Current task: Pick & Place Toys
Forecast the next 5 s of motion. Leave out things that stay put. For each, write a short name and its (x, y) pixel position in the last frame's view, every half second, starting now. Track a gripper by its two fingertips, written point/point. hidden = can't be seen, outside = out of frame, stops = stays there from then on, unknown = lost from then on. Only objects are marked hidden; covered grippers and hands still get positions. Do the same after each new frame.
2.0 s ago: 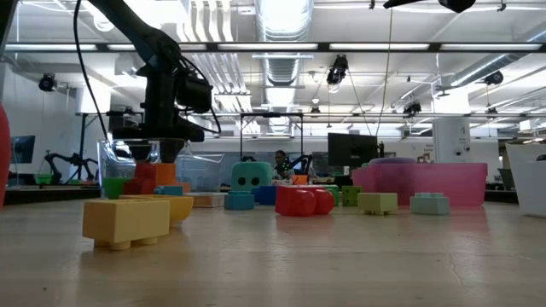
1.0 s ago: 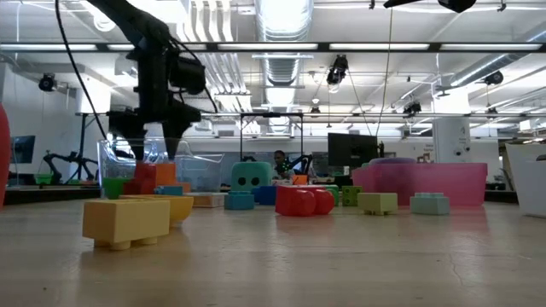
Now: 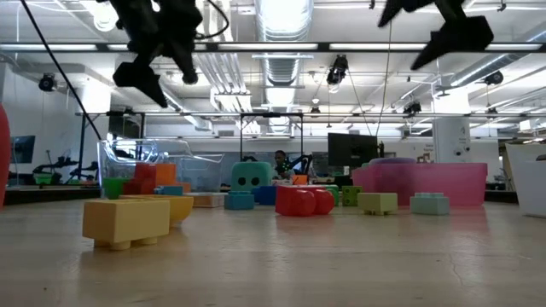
large red toy block: (304, 200) (304, 200) (304, 200) (304, 198) (305, 189) (306, 179) (305, 150) (296, 43) (294, 25) (278, 112) (362, 190)
robot's left gripper: (166, 107)/(192, 81) (179, 96)/(205, 63) (184, 83)/(204, 40) (176, 64)/(194, 16) (175, 63)/(191, 15) (175, 63)/(191, 15) (174, 63)/(191, 15) (228, 32)/outside (261, 40)/outside (268, 46)/(287, 2) (262, 49)/(278, 15)
robot's right gripper: (381, 32)/(412, 71) (399, 89)/(423, 111) (365, 108)/(360, 120) (318, 160)/(298, 158) (321, 206)/(296, 196) (318, 213)/(307, 207) (311, 154)/(306, 156) (288, 28)/(293, 40) (286, 23)/(291, 36) (287, 26)/(288, 32) (290, 29)/(292, 35)

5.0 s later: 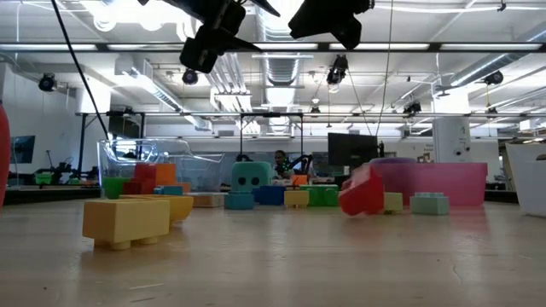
large red toy block: (362, 190) (363, 203) (363, 203) (363, 203) (363, 203) (364, 200) (366, 194) (363, 165) (340, 44) hidden hidden
robot's left gripper: (262, 49)/(278, 15) (244, 66)/(263, 33) (230, 78)/(248, 47) (221, 72)/(238, 41) (213, 76)/(230, 45) (211, 62)/(226, 30) (211, 62)/(226, 30) (209, 64)/(224, 32) (208, 64)/(223, 33) outside outside
robot's right gripper: (290, 29)/(292, 35) (337, 61)/(340, 67) (364, 91)/(381, 118) (347, 146)/(379, 166) (351, 185)/(388, 189) (350, 220)/(387, 220) (368, 224)/(384, 223) (368, 187)/(379, 189) (347, 29)/(351, 56) outside outside

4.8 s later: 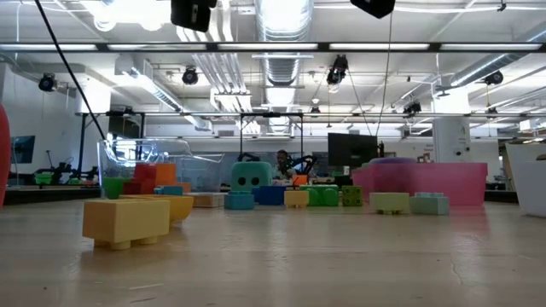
large red toy block: hidden hidden hidden hidden hidden hidden (269, 9) (229, 54) (176, 122) (178, 156) (185, 173)
robot's left gripper: outside outside outside outside outside outside (283, 2)/outside (205, 82)/(216, 72) (171, 122)/(183, 120) (176, 155)/(187, 154) (183, 173)/(194, 172)
robot's right gripper: outside outside outside outside outside outside outside/(320, 30) outside/(334, 28) outside/(351, 35) (370, 5)/(396, 40) (372, 6)/(399, 41)

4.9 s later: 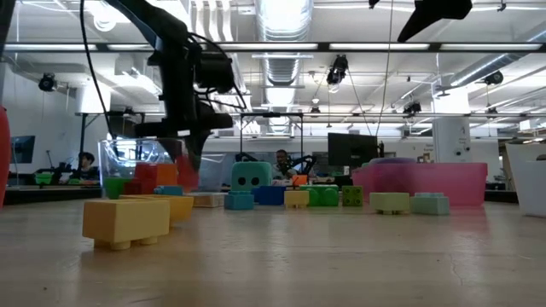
large green toy block: (321, 195) (321, 195) (321, 195) (321, 195) (321, 195) (321, 195) (321, 195) (319, 195) (309, 195) (303, 195) (302, 195)
robot's left gripper: (183, 171)/(195, 170) (180, 177)/(193, 177) (174, 177)/(197, 177) (178, 153)/(204, 147) (190, 102)/(211, 82) (179, 50)/(190, 12) (157, 1)/outside stops
robot's right gripper: (372, 6)/(399, 41) (372, 7)/(399, 42) (372, 7)/(399, 42) (372, 16)/(396, 48) (343, 90)/(352, 101) (313, 149)/(311, 151) (319, 180)/(316, 179) (329, 209)/(324, 204) (325, 203)/(324, 202) (321, 186)/(321, 186) (286, 162)/(298, 171)

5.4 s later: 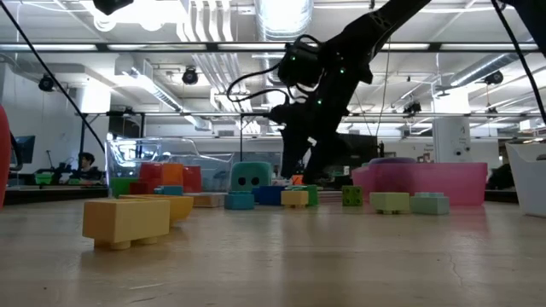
robot's left gripper: outside outside outside (162, 0)/outside outside outside outside outside outside outside outside
robot's right gripper: (284, 176)/(302, 182) (289, 196)/(301, 198) (291, 196)/(293, 197) (293, 190)/(294, 190) (283, 101)/(283, 101) outside outside outside outside outside outside

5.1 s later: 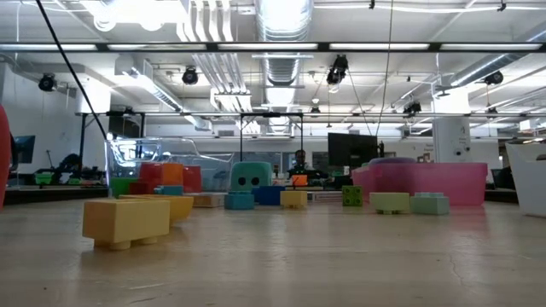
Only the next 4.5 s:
large green toy block: hidden hidden (181, 107) (180, 119) (179, 137) (177, 156) (174, 168) (172, 171) (169, 173) (169, 175)
orange toy block: (171, 176) (171, 176) (171, 176) (171, 176) (171, 176) (171, 176) (171, 176) (169, 176) (165, 176) (160, 176)
robot's left gripper: outside outside (199, 80)/(208, 72) (180, 145)/(190, 143) (180, 166)/(190, 165) (173, 174)/(183, 174) (170, 175)/(181, 175) (163, 180)/(173, 180) (158, 178)/(178, 179) (158, 156)/(183, 154)
robot's right gripper: outside outside outside outside/(303, 2) stops

